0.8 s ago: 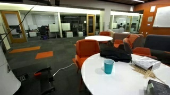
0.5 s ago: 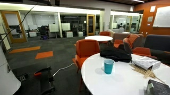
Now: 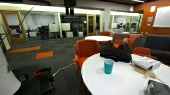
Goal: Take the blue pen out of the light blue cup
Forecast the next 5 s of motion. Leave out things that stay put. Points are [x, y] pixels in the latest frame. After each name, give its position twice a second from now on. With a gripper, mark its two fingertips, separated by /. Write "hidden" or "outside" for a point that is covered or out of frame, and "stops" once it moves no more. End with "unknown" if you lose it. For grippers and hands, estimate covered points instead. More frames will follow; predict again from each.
gripper: [73, 16]/[68, 15] [93, 39]/[84, 37] [101, 48]/[90, 48] [104, 48]/[93, 49] [106, 52]/[95, 53] [110, 58]/[103, 59] [111, 59]/[106, 59] [111, 60]/[108, 61] [111, 61]/[109, 61] [111, 63]/[108, 64] [112, 65]/[109, 65]

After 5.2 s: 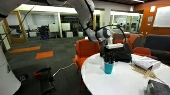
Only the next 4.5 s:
blue pen: hidden hidden [113, 58] [108, 51] [97, 54] [93, 61] [95, 64] stops
gripper: [112, 65]/[110, 66] [112, 64]/[111, 64] [113, 57]/[113, 57] [109, 46]/[109, 46] [97, 53]/[97, 53] [94, 59]/[94, 59] [100, 57]/[97, 59] [106, 49]/[99, 51] [105, 46]/[98, 48] [104, 45]/[97, 47]

